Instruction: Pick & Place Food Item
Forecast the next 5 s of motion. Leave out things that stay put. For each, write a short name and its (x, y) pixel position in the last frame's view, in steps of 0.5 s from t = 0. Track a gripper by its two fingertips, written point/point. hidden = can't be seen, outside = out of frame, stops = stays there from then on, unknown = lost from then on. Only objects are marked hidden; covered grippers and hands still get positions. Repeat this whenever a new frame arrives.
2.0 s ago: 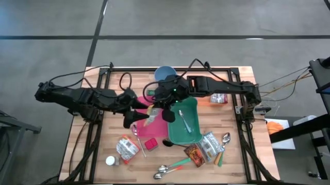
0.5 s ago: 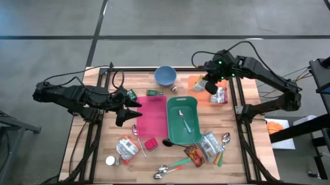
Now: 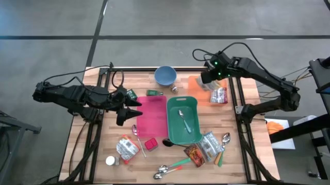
yellow and silver snack packet: (208, 84) (217, 88) (214, 91) (213, 92) (211, 93) (211, 94) (211, 96) (211, 95) (210, 95) (208, 93) (208, 93)
robot's left gripper: (142, 105)/(143, 113) (142, 104)/(143, 112) (141, 105)/(142, 113) (139, 105)/(141, 114) (138, 105)/(140, 113) (138, 104)/(140, 111) (138, 103)/(140, 110) (138, 103)/(140, 110) (138, 103)/(140, 110) (137, 104)/(140, 111) (131, 113)/(135, 121)
robot's right gripper: (209, 76)/(209, 76) (217, 80)/(217, 80) (213, 85)/(213, 85) (215, 88)/(215, 88) (218, 86)/(218, 86) (218, 87)/(218, 87) (222, 91)/(222, 91) (221, 89)/(222, 89) (219, 88)/(226, 85) (218, 85)/(225, 83) (203, 83)/(209, 81)

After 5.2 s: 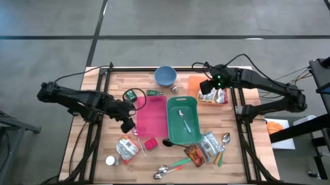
robot's left gripper: (130, 117)/(135, 125) (134, 123)/(138, 130) (141, 129)/(144, 134) (145, 137)/(149, 142) (147, 136)/(151, 141) (148, 140)/(153, 144) (147, 141)/(153, 145) (148, 142)/(154, 150) (147, 140)/(153, 150) stops
robot's right gripper: (201, 85)/(207, 83) (199, 88)/(205, 85) (199, 88)/(205, 85) (199, 89)/(204, 85) (200, 89)/(205, 85) (202, 92)/(207, 88) stops

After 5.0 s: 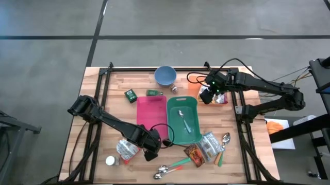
small pink container: (151, 144) (151, 144) (151, 142) (145, 123) (143, 100) (145, 99) (147, 98) (146, 100) (145, 102) stops
robot's left gripper: (147, 140)/(152, 150) (148, 142)/(151, 148) (150, 144)/(152, 150) (141, 123)/(144, 130) (139, 97)/(141, 104) (141, 98)/(142, 104) (143, 97)/(145, 104) (144, 100)/(145, 106) (144, 101)/(145, 107) (143, 99)/(145, 109) (144, 97)/(147, 107)
robot's right gripper: (203, 94)/(208, 90) (203, 94)/(207, 90) (203, 94)/(208, 90) (203, 94)/(207, 90) (200, 92)/(205, 88) (193, 87)/(197, 83) stops

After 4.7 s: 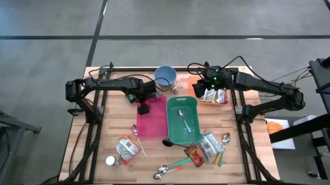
robot's left gripper: (143, 98)/(146, 109) (146, 94)/(149, 105) (141, 94)/(144, 104) (135, 97)/(139, 108) (130, 112)/(132, 123) (120, 123)/(127, 132) (118, 133)/(123, 138) (120, 134)/(123, 139) (126, 138)/(127, 145) (135, 137)/(132, 144) (139, 138)/(135, 144)

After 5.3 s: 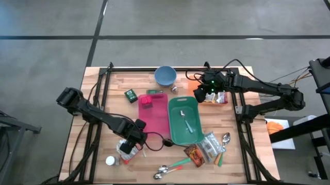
slim metal spoon: (139, 140) (138, 140) (138, 141) (137, 142) (137, 138) (141, 130) (145, 121) (150, 113) (150, 114) stops
robot's left gripper: (140, 136)/(137, 142) (139, 136)/(136, 141) (139, 138)/(137, 139) (135, 141)/(135, 141) (134, 140)/(134, 140) (135, 138)/(135, 138) (139, 133)/(139, 133) (149, 115)/(149, 115) stops
robot's right gripper: (193, 91)/(197, 88) (193, 91)/(197, 88) (193, 91)/(197, 88) (193, 91)/(197, 88) (193, 91)/(197, 87) (191, 96)/(193, 91) (188, 108)/(187, 100) (177, 104)/(176, 95) (166, 104)/(162, 97) (164, 111)/(159, 104) (161, 107)/(160, 105)

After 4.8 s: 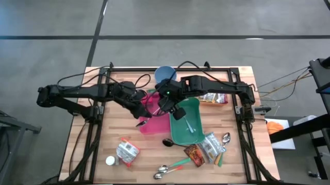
slim metal spoon: (150, 117) (150, 116) (153, 112) (157, 104) (172, 89) (179, 105) (187, 116) (183, 118) (179, 120) (178, 123) (178, 124)
robot's left gripper: (151, 117)/(151, 117) (151, 117)/(151, 117) (153, 112)/(154, 114) (150, 90)/(153, 92) (143, 79)/(146, 82) (142, 79)/(145, 84) stops
robot's right gripper: (163, 109)/(159, 103) (162, 107)/(162, 107) (167, 108)/(167, 108) (172, 109)/(172, 109) (185, 100)/(185, 100) (187, 116)/(187, 116) (193, 125)/(193, 125) (190, 124)/(190, 124) (188, 127)/(188, 127) (188, 132)/(188, 132) (189, 134)/(189, 134)

